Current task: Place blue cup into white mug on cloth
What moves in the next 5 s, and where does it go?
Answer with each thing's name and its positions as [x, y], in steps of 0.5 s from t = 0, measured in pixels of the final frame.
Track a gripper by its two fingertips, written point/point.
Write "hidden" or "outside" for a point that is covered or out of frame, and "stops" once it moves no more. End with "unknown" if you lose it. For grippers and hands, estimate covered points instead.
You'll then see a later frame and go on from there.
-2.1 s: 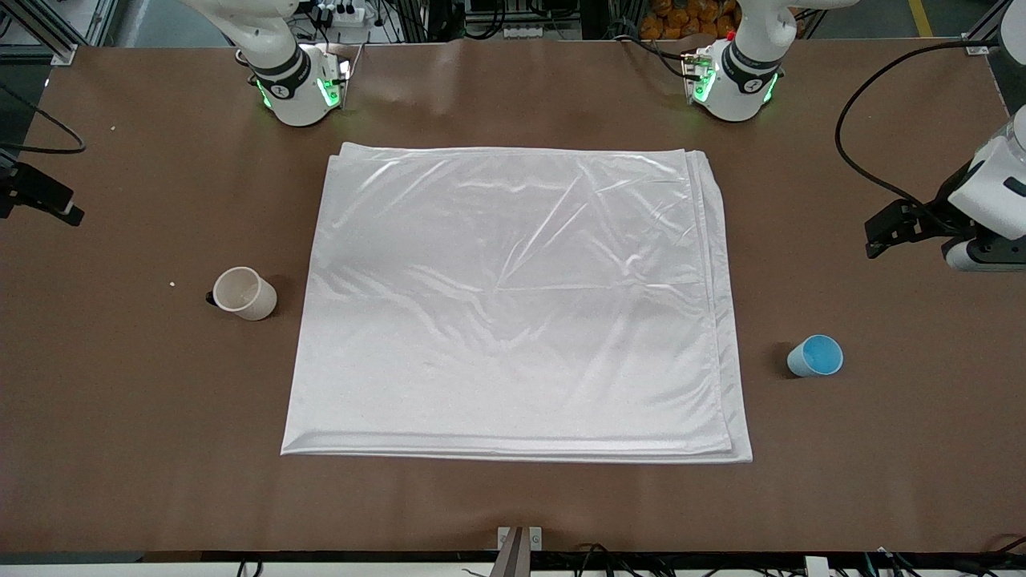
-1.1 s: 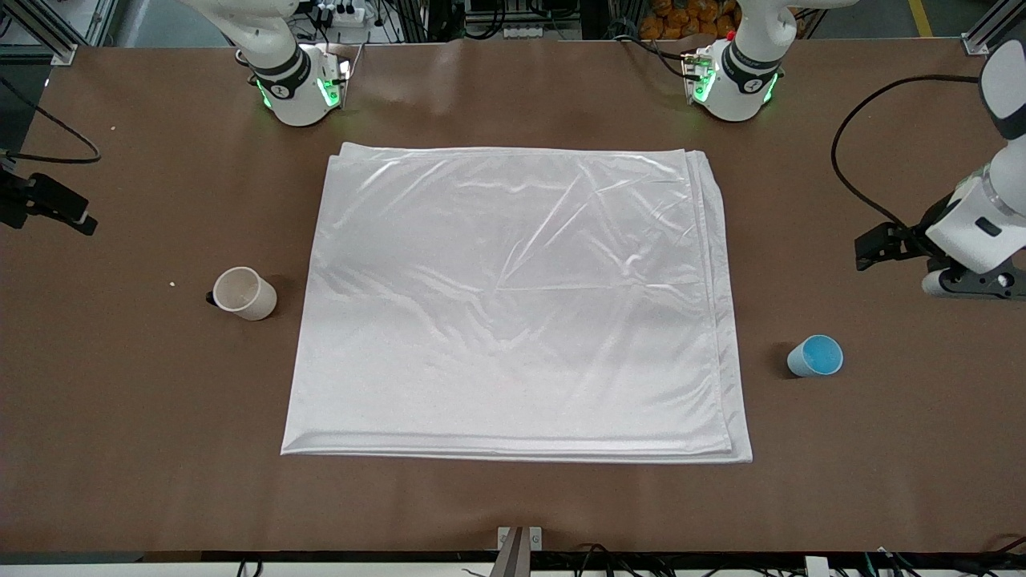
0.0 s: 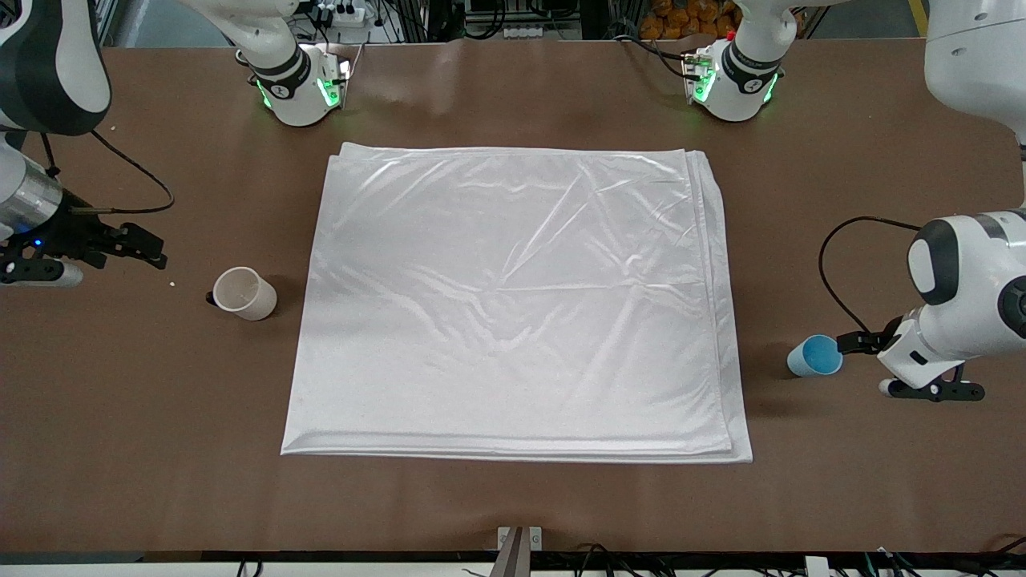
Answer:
blue cup: [816, 356] [816, 356] [816, 356] [812, 362] [811, 367] [823, 362] [825, 352] [817, 347] [808, 348] [798, 348] [786, 348]
robot's left gripper: [845, 350]/[897, 352] [828, 357]/[877, 359] [824, 363]/[862, 364] [832, 367]/[835, 367] [830, 369]/[832, 369] [845, 365]/[848, 365] [843, 355]/[845, 354] [841, 348]/[843, 348] [826, 349]/[828, 348] [818, 349]/[821, 348] [804, 347]/[806, 346]
robot's right gripper: [105, 263]/[161, 264] [128, 268]/[182, 261] [131, 280]/[181, 260] [132, 296]/[174, 264] [157, 301]/[190, 265] [163, 309]/[187, 269] [180, 319]/[194, 278] [196, 319]/[208, 280] [205, 321]/[214, 282] [210, 320]/[217, 283] [215, 310]/[218, 296]

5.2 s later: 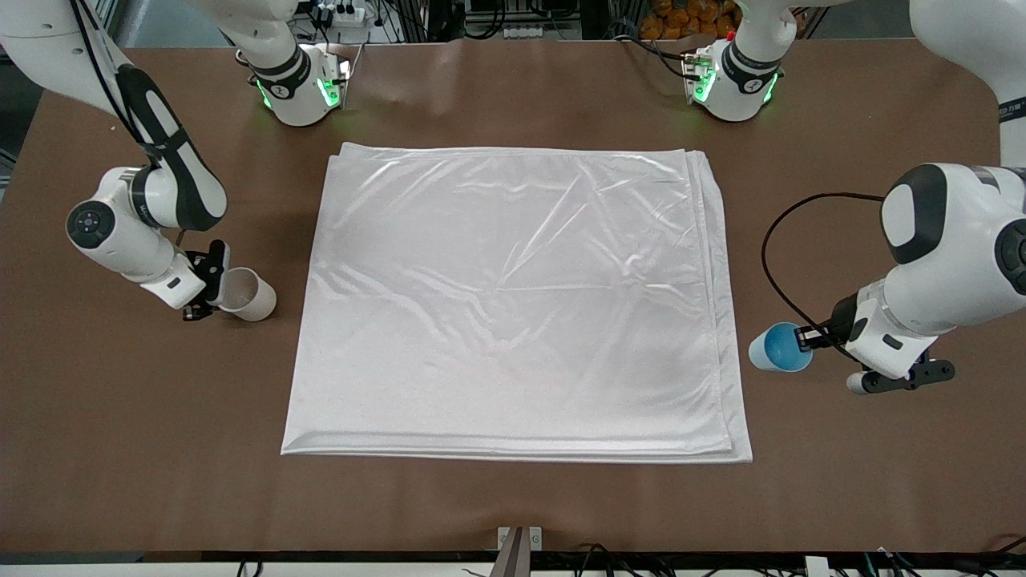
white mug: [242, 293] [236, 295] [230, 296] [291, 292] [369, 285] [433, 268] [470, 270] [490, 276] [500, 283] stops
blue cup: [781, 348] [777, 347] [773, 346] [765, 345] [755, 345] [734, 339] [720, 336] [708, 332] [691, 327] [662, 317] [626, 302]
robot's left gripper: [801, 347]/[804, 346] [795, 346]/[797, 345] [794, 345]/[796, 345] [789, 345]/[791, 344] [774, 343]/[777, 342] [749, 338]/[752, 337] [738, 335]/[741, 334] [727, 330]/[729, 329] [710, 325]/[712, 324] [678, 314]/[680, 313] [644, 299]/[646, 298]
robot's right gripper: [216, 307]/[217, 299] [196, 310]/[198, 302] [193, 309]/[195, 300] [250, 311]/[252, 301] [336, 295]/[338, 286] [402, 278]/[404, 269] [439, 279]/[441, 270] [459, 284]/[461, 276] [465, 286]/[468, 279] [457, 302]/[466, 277] [429, 308]/[446, 269]

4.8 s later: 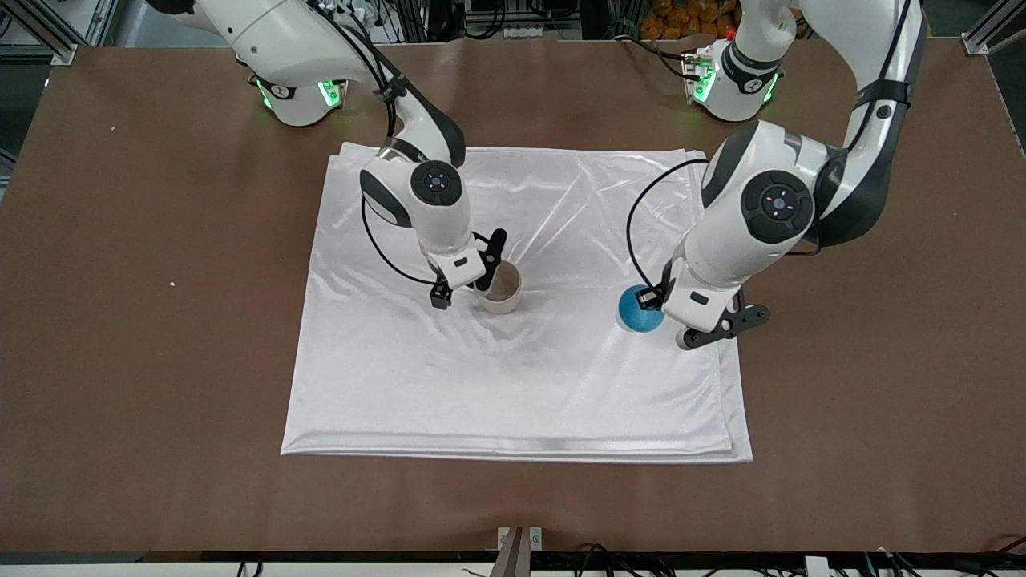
blue cup: [640, 309] [606, 292] [581, 279] [557, 266] [532, 264] [507, 268] [497, 278] stops
robot's left gripper: [656, 304]/[659, 304] [622, 287]/[624, 286] [588, 268]/[590, 267] [570, 259]/[572, 258] [554, 253]/[556, 252] [525, 262]/[527, 261] [511, 270]/[513, 270] [514, 279]/[516, 278] [511, 279]/[516, 278] [495, 287]/[529, 276] [581, 345]/[627, 327]
robot's right gripper: [446, 303]/[458, 269] [400, 309]/[423, 270] [342, 285]/[376, 246] [258, 271]/[306, 236] [182, 244]/[242, 214] [104, 228]/[173, 207] [61, 223]/[129, 216] [61, 224]/[124, 224] [67, 227]/[129, 230] stops

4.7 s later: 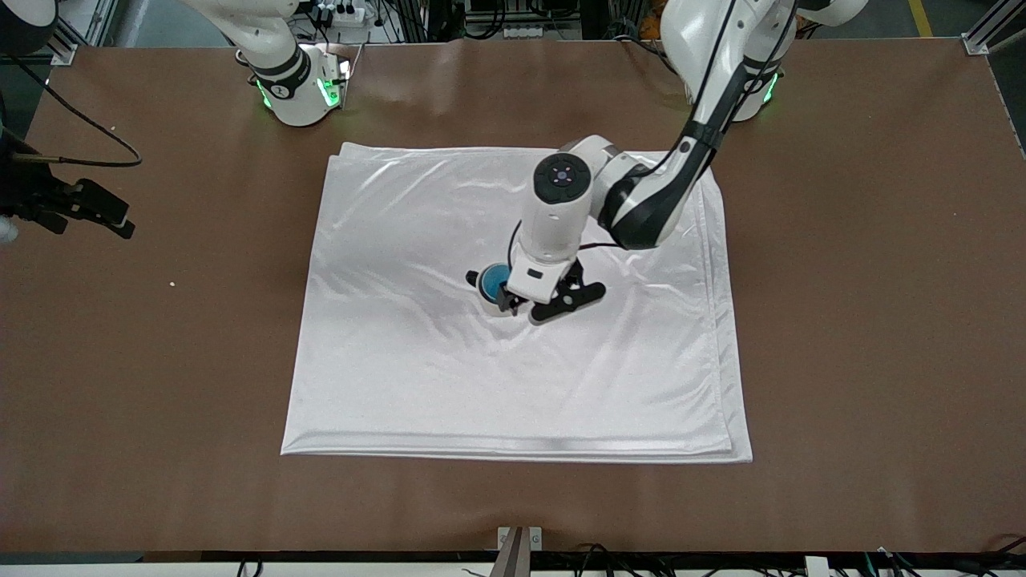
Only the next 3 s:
robot's left gripper: [514, 311]/[556, 295] [623, 361]/[670, 344] [706, 376]/[756, 362] [799, 354]/[855, 348] [869, 285]/[934, 280] [879, 218]/[945, 213] [848, 212]/[914, 212]
robot's right gripper: [67, 228]/[129, 233] [76, 230]/[138, 234] [72, 230]/[134, 234] [62, 230]/[124, 235] [50, 235]/[113, 240] stops

